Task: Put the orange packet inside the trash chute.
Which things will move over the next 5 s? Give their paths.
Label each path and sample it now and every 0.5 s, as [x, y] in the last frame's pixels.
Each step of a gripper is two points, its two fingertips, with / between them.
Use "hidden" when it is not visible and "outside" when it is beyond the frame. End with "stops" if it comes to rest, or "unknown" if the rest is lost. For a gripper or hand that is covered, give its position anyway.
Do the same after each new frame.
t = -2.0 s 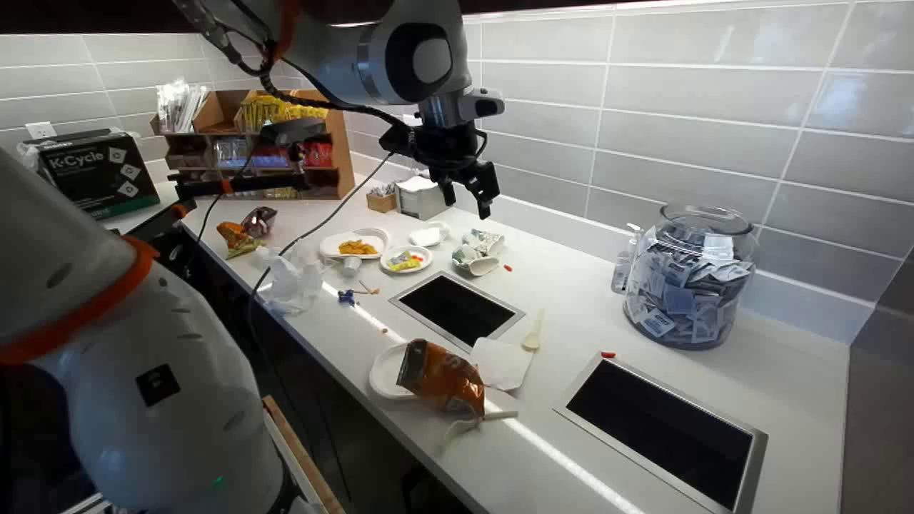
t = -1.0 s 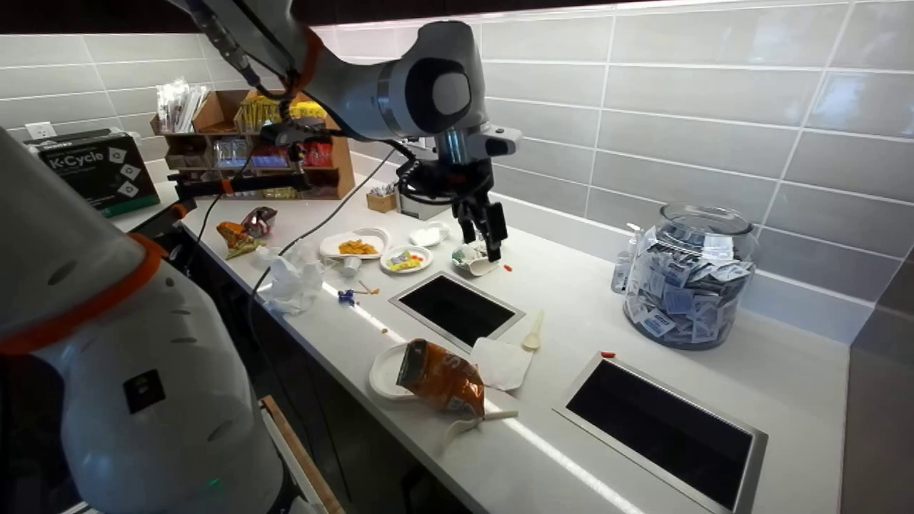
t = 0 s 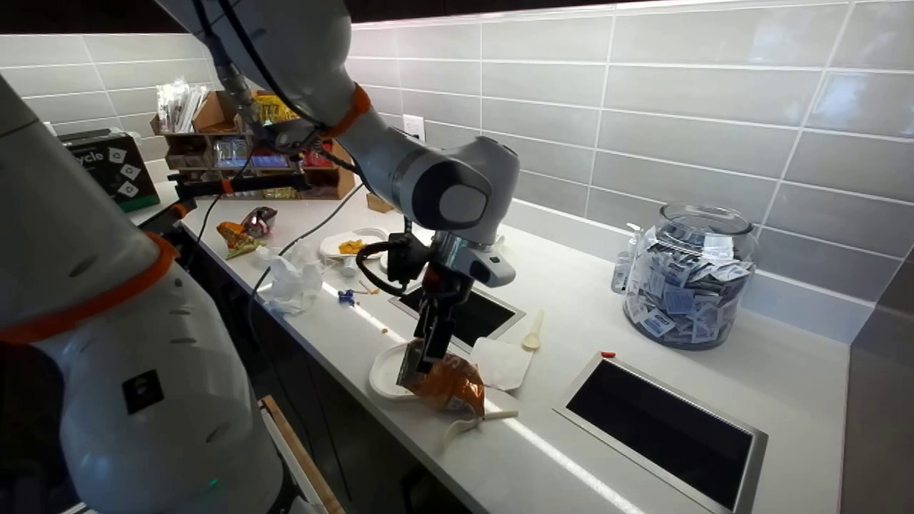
orange packet: [441, 380] [444, 380] [451, 382] [456, 383] [462, 385] [466, 387] [468, 388] [469, 390] [469, 390] [468, 387] [471, 379]
gripper: [424, 371]/[420, 340] [427, 377]/[424, 343] [432, 389]/[427, 355] [444, 393]/[437, 359] [456, 386]/[441, 354] [467, 385]/[450, 355] [469, 395]/[451, 365] [467, 403]/[450, 373] [461, 402]/[454, 389] [458, 396]/[457, 396] [460, 393]/[460, 393]

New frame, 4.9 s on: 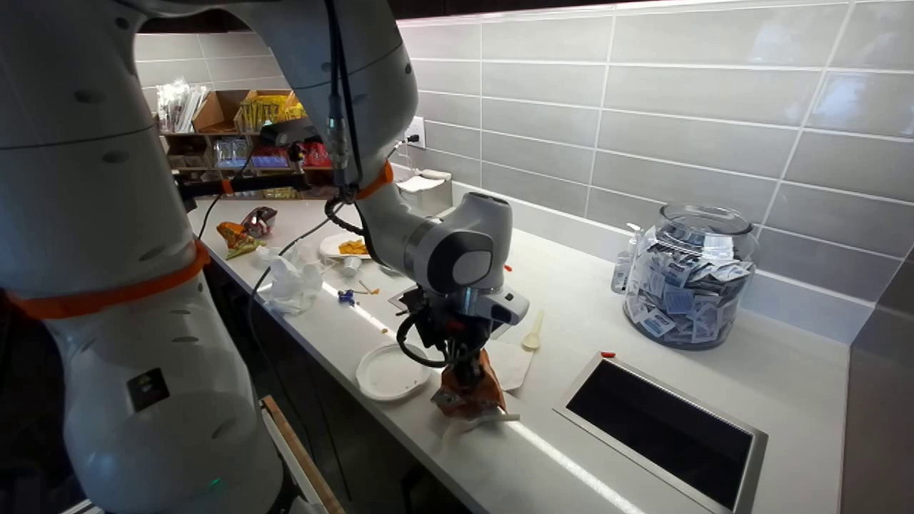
orange packet: [468, 387] [484, 331] [479, 306] [471, 284] [466, 276] [462, 272] [459, 268] [459, 266] [458, 297] [456, 328] hidden
gripper: [458, 395]/[458, 395] [475, 343]/[475, 343] [478, 308]/[478, 307] [466, 294]/[466, 293] [447, 281]/[447, 281] [446, 276]/[445, 276] [449, 275]/[449, 274] [453, 272]/[450, 271] [462, 274]/[443, 262] stops

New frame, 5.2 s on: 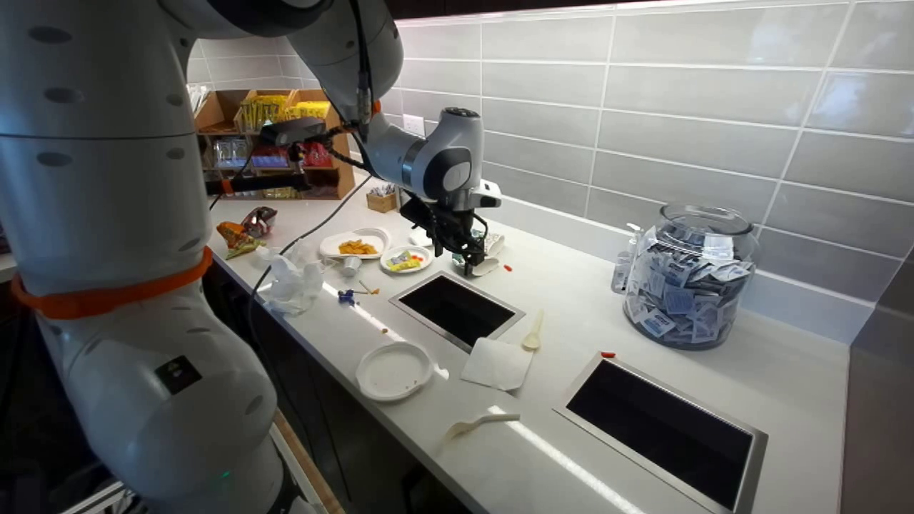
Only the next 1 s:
gripper: [467, 273]/[439, 257] [479, 272]/[451, 255] [515, 267]/[486, 249]

